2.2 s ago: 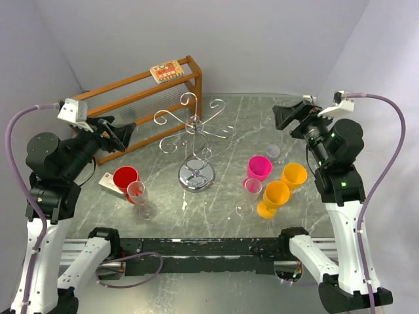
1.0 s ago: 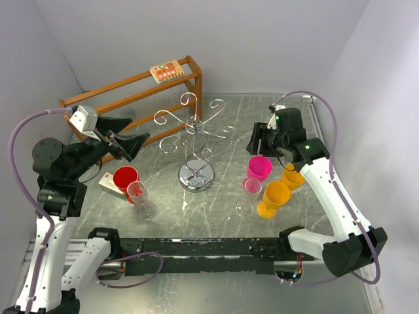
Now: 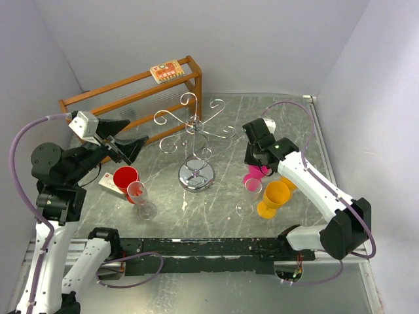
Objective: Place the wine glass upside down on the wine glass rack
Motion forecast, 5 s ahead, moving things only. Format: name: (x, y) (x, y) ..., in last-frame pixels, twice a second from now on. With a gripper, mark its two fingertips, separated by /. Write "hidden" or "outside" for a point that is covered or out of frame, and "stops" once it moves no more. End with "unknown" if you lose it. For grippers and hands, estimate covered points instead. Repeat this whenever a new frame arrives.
pink wine glass: (258, 169) (268, 142) (277, 109) (268, 88) (245, 81) (230, 81) (218, 86) (214, 88) (213, 88) (217, 91) (220, 95)
robot's left gripper: (129, 121)/(146, 135) (124, 119)/(143, 133) (126, 97)/(142, 110) (149, 92)/(151, 95) (201, 92)/(202, 92) (205, 80)/(206, 77) (202, 73)/(202, 72) (201, 72)/(201, 72) (200, 71)/(200, 71) (213, 80)/(213, 80) (221, 88)/(221, 88)
robot's right gripper: (249, 160)/(251, 160) (261, 135)/(262, 136) (282, 106)/(283, 107) (275, 96)/(276, 96) (258, 87)/(259, 87) (247, 91)/(248, 91) (233, 106)/(233, 105) (227, 110)/(227, 109) (232, 110)/(240, 107) (237, 100)/(245, 97) (222, 94)/(225, 95)

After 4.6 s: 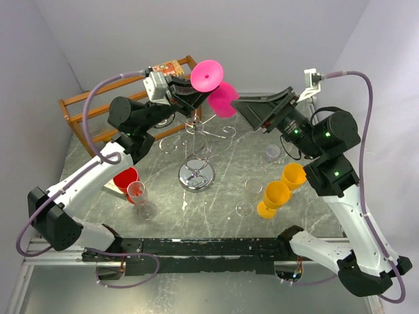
pink wine glass: (219, 94) (221, 96) (221, 97) (226, 94) (228, 77) (204, 81) (185, 89) (178, 96) (176, 105) (181, 112) (187, 114)
robot's left gripper: (217, 84)/(217, 84) (221, 88)/(221, 88) (222, 91)/(222, 91) (205, 79)/(217, 103) (156, 85)/(179, 98) (104, 111)/(130, 112) stops
robot's right gripper: (233, 100)/(239, 97) (221, 92)/(223, 94) (219, 87)/(221, 89) (227, 85)/(227, 85) (230, 69)/(231, 70) (196, 72)/(197, 72) (176, 78)/(177, 78) (169, 89)/(170, 89) (167, 95)/(168, 96) (173, 104)/(173, 104) (179, 102)/(180, 103)

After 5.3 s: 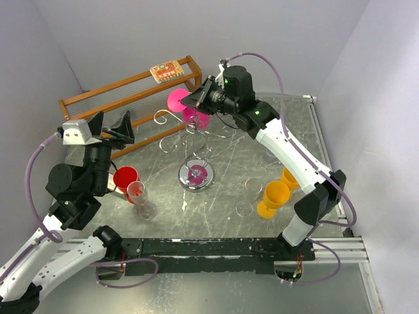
pink wine glass: (191, 112) (197, 105) (197, 102) (195, 102) (194, 106) (193, 117) (190, 115) stops
robot's left gripper: (103, 111)/(128, 110) (106, 110)/(131, 110) (108, 110)/(133, 110) (108, 110)/(133, 110) (108, 110)/(133, 110) (110, 110)/(135, 110) (112, 111)/(138, 111) (115, 112)/(140, 114) (122, 130)/(144, 135) (134, 133)/(156, 141) (134, 129)/(156, 139)
robot's right gripper: (183, 101)/(183, 101) (189, 94)/(190, 95) (188, 93)/(189, 93) (185, 94)/(185, 95) (184, 97)/(185, 98) (183, 100)/(189, 102) (185, 98)/(198, 102) (224, 109)/(235, 112) (263, 149)/(278, 156) (285, 163)/(294, 169) (286, 168)/(288, 170)

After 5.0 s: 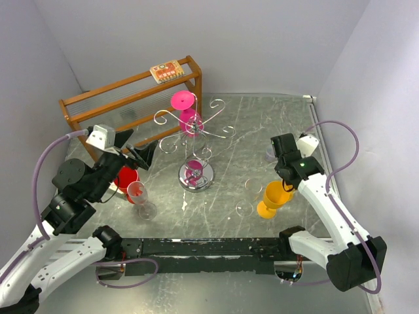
yellow wine glass: (291, 181) (293, 158) (282, 109) (245, 86) (202, 93) (185, 99) (180, 95) (176, 99) (171, 104) (170, 108) (166, 108)
robot's left gripper: (134, 129)/(156, 139) (137, 122)/(159, 134) (148, 119)/(166, 128) (188, 109)/(198, 114) (190, 99)/(193, 100) (164, 100)/(167, 95) (163, 105)/(167, 99) (161, 103)/(163, 96) (157, 98)/(157, 95) (154, 98)/(154, 96) (151, 95)/(151, 95)
robot's right gripper: (286, 169)/(288, 170) (290, 148)/(291, 149) (289, 107)/(290, 107) (262, 89)/(262, 88) (220, 96)/(220, 96) (195, 103)/(195, 102) (198, 95)/(198, 95) (191, 102)/(191, 101) (189, 111)/(190, 111) (189, 119)/(190, 118) (188, 122)/(189, 121)

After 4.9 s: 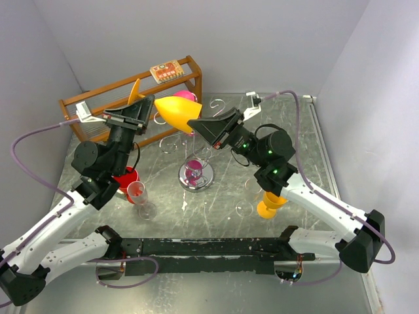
yellow wine glass: (168, 108) (152, 105) (140, 123) (138, 135) (143, 135) (147, 132) (152, 135) (161, 134) (167, 132) (168, 127) (167, 123)
robot's left gripper: (152, 95)/(152, 95) (138, 88)/(138, 88) (136, 110)/(136, 110) (136, 121)/(136, 121) (143, 122)/(143, 122) (143, 124)/(147, 126) (135, 132)/(150, 137) (135, 134)/(149, 137) (131, 132)/(145, 133) (125, 132)/(139, 132) (123, 131)/(138, 132)
robot's right gripper: (188, 121)/(189, 121) (192, 122)/(199, 118) (181, 120)/(187, 114) (154, 115)/(159, 115) (146, 116)/(151, 118) (148, 119)/(149, 120) (150, 122)/(151, 123) (161, 119)/(162, 120) (169, 117)/(169, 117) (175, 110)/(175, 111) (171, 108)/(171, 108)

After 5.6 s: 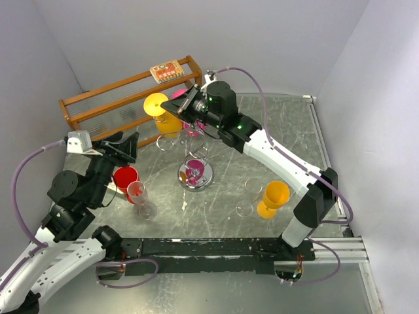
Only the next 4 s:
yellow wine glass: (166, 118) (164, 119) (162, 123) (164, 125) (169, 128) (169, 131) (168, 133) (166, 133) (163, 134)
robot's left gripper: (122, 131)/(137, 131) (121, 131)/(135, 131) (119, 131)/(134, 131) (117, 131)/(132, 130) (117, 133)/(132, 131) (117, 133)/(132, 131) (119, 133)/(134, 131) (120, 132)/(138, 131) (126, 129)/(146, 132)
robot's right gripper: (162, 105)/(163, 106) (160, 106)/(161, 107) (157, 110)/(158, 111) (162, 114)/(163, 114) (166, 114)/(169, 116) (163, 111)/(173, 117) (168, 111)/(179, 116) (197, 117)/(211, 115) (244, 141)/(260, 142)

